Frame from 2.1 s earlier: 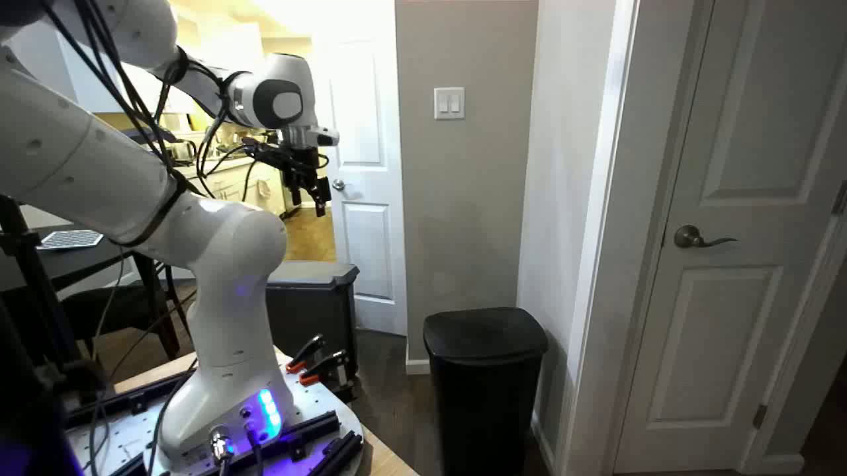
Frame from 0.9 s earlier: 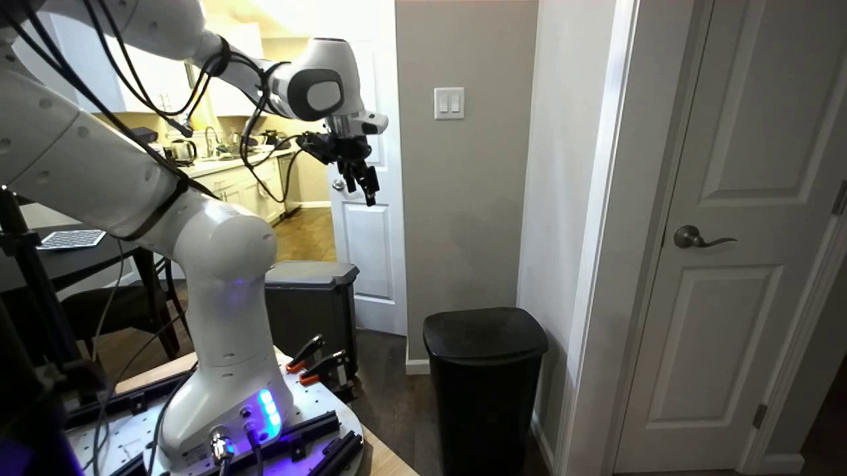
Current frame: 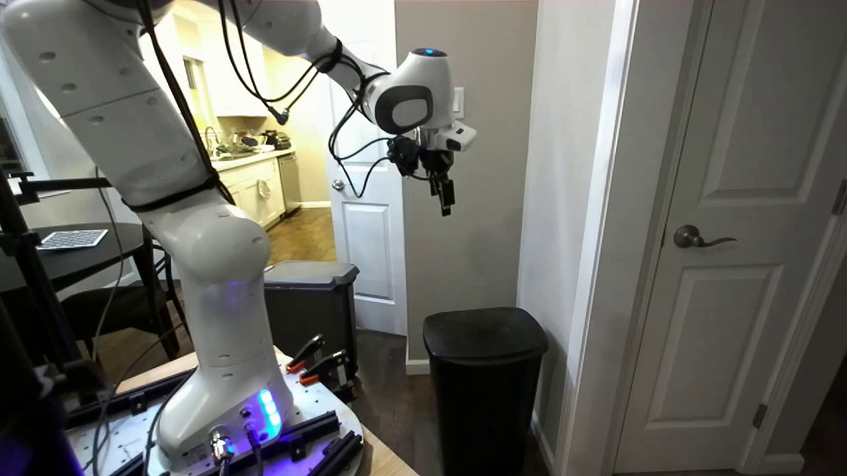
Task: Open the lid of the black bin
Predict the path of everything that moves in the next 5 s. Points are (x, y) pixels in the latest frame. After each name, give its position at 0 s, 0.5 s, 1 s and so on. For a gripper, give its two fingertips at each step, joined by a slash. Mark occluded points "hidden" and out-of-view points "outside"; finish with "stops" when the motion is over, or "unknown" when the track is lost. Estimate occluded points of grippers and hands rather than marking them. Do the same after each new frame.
gripper: (446, 215)/(436, 197) (451, 218)/(442, 200) (451, 218)/(442, 200) (452, 220)/(444, 201) (476, 247)/(472, 222) (482, 285)/(482, 260) (498, 307)/(496, 283) (519, 316)/(516, 291) (518, 316)/(515, 291) (518, 329)/(516, 303) (516, 368)/(515, 341)

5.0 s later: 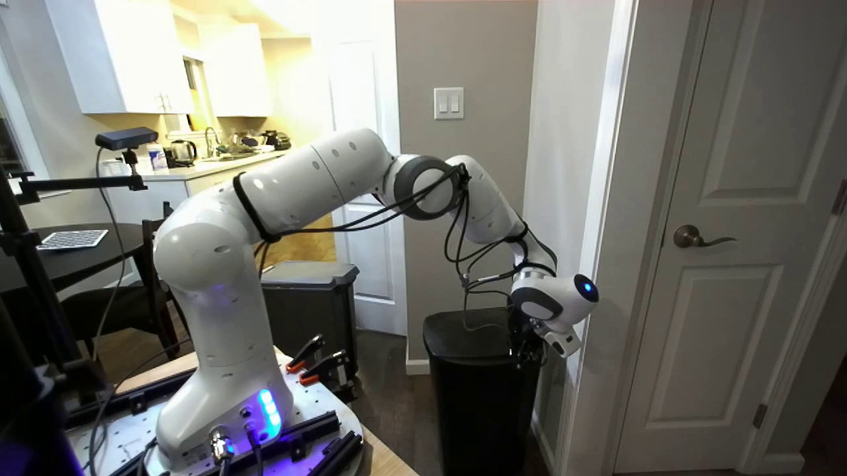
black bin lid: (484, 335) (484, 335) (484, 334) (482, 330) (481, 322) (482, 314) (483, 307) (480, 294) (478, 287) (476, 283) (475, 278)
gripper: (516, 368)/(515, 341) (513, 379)/(513, 351) (515, 369)/(520, 341) (516, 355)/(518, 327) (510, 335)/(509, 307) (502, 326)/(500, 299) (492, 309)/(487, 283) (480, 281)/(471, 259) (472, 267)/(462, 251) (466, 260)/(456, 247) (465, 253)/(456, 243)

